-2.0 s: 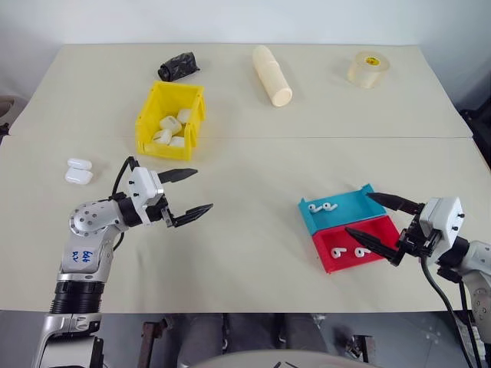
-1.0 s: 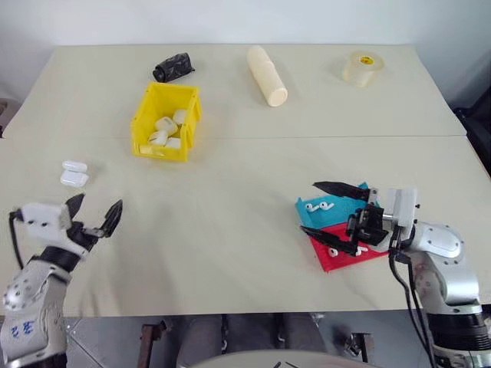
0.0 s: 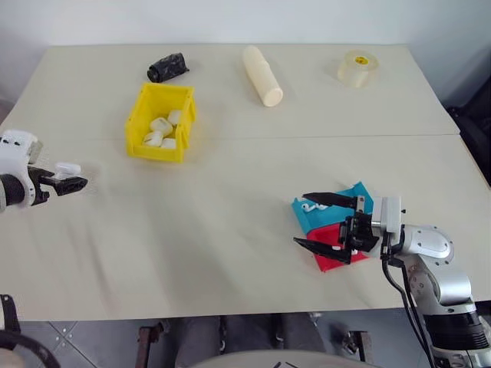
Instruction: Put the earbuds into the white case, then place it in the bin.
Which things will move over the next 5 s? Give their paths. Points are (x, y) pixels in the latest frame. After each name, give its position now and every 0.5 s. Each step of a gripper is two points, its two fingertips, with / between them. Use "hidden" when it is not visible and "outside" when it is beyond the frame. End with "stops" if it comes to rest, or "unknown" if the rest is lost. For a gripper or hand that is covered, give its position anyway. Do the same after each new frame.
white earbud case: (68, 175) (68, 174) (71, 175) (91, 179) (176, 184) (250, 211) (267, 228) (265, 228) (272, 227) (276, 226) (276, 225)
left gripper: (57, 173)/(87, 181) (55, 170)/(87, 186) (60, 170)/(87, 185) (83, 179)/(105, 189) (167, 178)/(190, 201) (245, 196)/(262, 231) (262, 210)/(275, 251) (261, 209)/(274, 249) (267, 208)/(280, 249) (272, 207)/(285, 248) (272, 206)/(285, 248)
right gripper: (302, 195)/(293, 238) (304, 196)/(295, 238) (305, 199)/(295, 240) (310, 201)/(300, 242) (332, 201)/(320, 241) (386, 212)/(364, 252) (414, 241)/(398, 284) (367, 235)/(364, 277) (361, 240)/(361, 265) (355, 245)/(356, 263) (359, 248)/(360, 265)

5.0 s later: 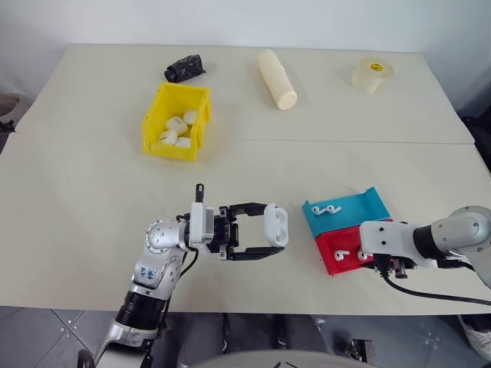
white earbud case: (276, 225) (274, 223) (270, 217) (272, 211) (274, 209) (268, 212) (260, 216) (261, 209) (269, 209) (272, 208) (276, 207)
white earbud: (364, 255) (355, 249) (325, 223) (285, 196) (279, 194) (273, 201) (263, 209) (264, 201) (271, 201) (275, 200) (279, 199)
left gripper: (272, 206)/(285, 248) (270, 204)/(283, 246) (265, 200)/(280, 241) (267, 196)/(281, 236) (269, 194)/(283, 234) (263, 197)/(277, 236) (255, 202)/(268, 238) (255, 196)/(271, 228) (262, 197)/(278, 228) (266, 196)/(283, 228) (269, 195)/(286, 227)
right gripper: (359, 248)/(360, 265) (350, 243)/(351, 254) (322, 215)/(319, 228) (284, 186)/(279, 200) (279, 186)/(273, 198) (305, 189)/(294, 213) (345, 193)/(328, 233) (398, 199)/(385, 238) (355, 170)/(353, 205) (344, 180)/(345, 209) (333, 196)/(336, 217)

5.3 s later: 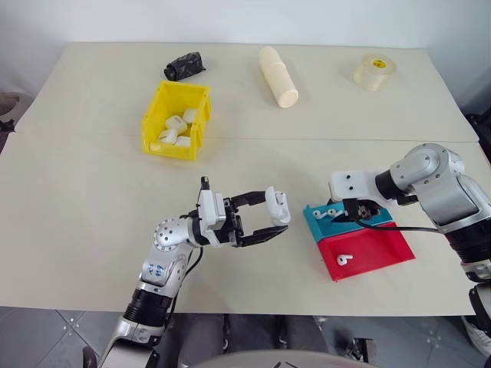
white earbud case: (278, 206) (279, 200) (281, 194) (283, 188) (288, 180) (289, 174) (258, 187) (264, 207) (268, 207) stops
white earbud: (281, 199) (282, 193) (284, 186) (286, 180) (291, 172) (292, 166) (261, 179) (268, 199) (272, 199) stops
white earbud: (335, 213) (326, 202) (315, 187) (305, 173) (302, 178) (305, 177) hidden (248, 175) stops
left gripper: (271, 195)/(288, 227) (272, 189)/(290, 221) (274, 183)/(292, 214) (276, 177)/(294, 208) (280, 171)/(298, 201) (281, 166)/(300, 195) (251, 178)/(268, 207) (258, 193)/(273, 228) (262, 194)/(278, 229) stops
right gripper: (327, 204)/(331, 222) (320, 192)/(322, 208) (312, 178)/(311, 191) (304, 163)/(300, 174) (300, 178)/(293, 189) (301, 188)/(289, 200) (332, 186)/(322, 207) (344, 194)/(343, 228) (318, 198)/(326, 228) (317, 208)/(322, 224) (315, 212)/(319, 222)

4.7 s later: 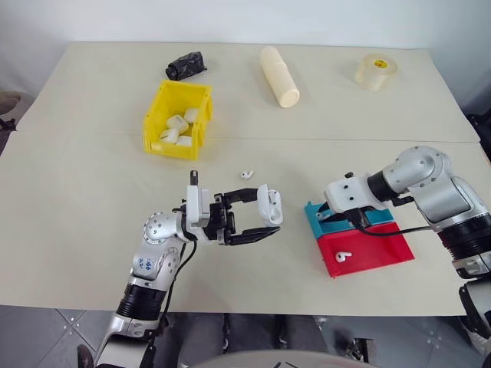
white earbud case: (269, 205) (269, 205) (269, 205) (269, 205) (269, 205) (269, 205) (269, 205) (272, 197) (280, 188) (282, 186) (278, 184)
white earbud: (273, 197) (273, 197) (273, 197) (273, 197) (273, 197) (273, 197) (273, 197) (276, 189) (284, 181) (286, 178) (282, 177)
white earbud: (321, 215) hidden hidden (338, 215) (337, 215) (337, 215) (338, 215) (320, 192) (300, 172) (290, 184) (285, 191)
left gripper: (264, 192)/(280, 228) (264, 192)/(280, 228) (264, 192)/(280, 228) (264, 192)/(280, 228) (264, 192)/(280, 228) (264, 192)/(280, 228) (264, 192)/(280, 228) (266, 184)/(283, 219) (274, 176)/(290, 211) (276, 176)/(292, 209) (272, 175)/(288, 205)
right gripper: (317, 212)/(320, 222) (314, 212)/(318, 222) (318, 211)/(322, 221) (335, 210)/(336, 220) (334, 211)/(336, 220) (333, 211)/(336, 221) (332, 212)/(336, 222) (317, 186)/(316, 198) (298, 164)/(295, 176) (289, 176)/(286, 187) (289, 185)/(285, 205)

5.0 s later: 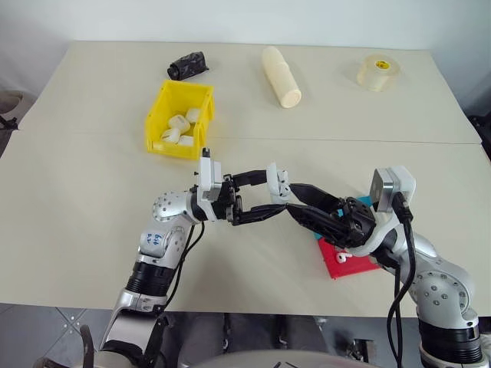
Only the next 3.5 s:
white earbud case: (278, 184) (257, 200) (273, 211) (263, 204) (199, 181) (163, 148) (164, 118) (170, 120)
white earbud: (282, 177) (262, 194) hidden hidden hidden hidden hidden hidden
white earbud: (285, 191) (263, 207) hidden hidden hidden hidden hidden hidden
left gripper: (272, 175)/(288, 205) (254, 187)/(261, 219) (274, 196)/(277, 226) (261, 190)/(267, 220) (189, 173)/(212, 193) (152, 148)/(179, 152) (154, 122)/(180, 132) (162, 130)/(189, 149)
right gripper: (289, 185)/(285, 205) (313, 199)/(308, 216) (263, 206)/(262, 211) (303, 208)/(301, 217) (323, 180)/(307, 211) (325, 174)/(303, 208) (325, 178)/(305, 213) (327, 179)/(307, 214)

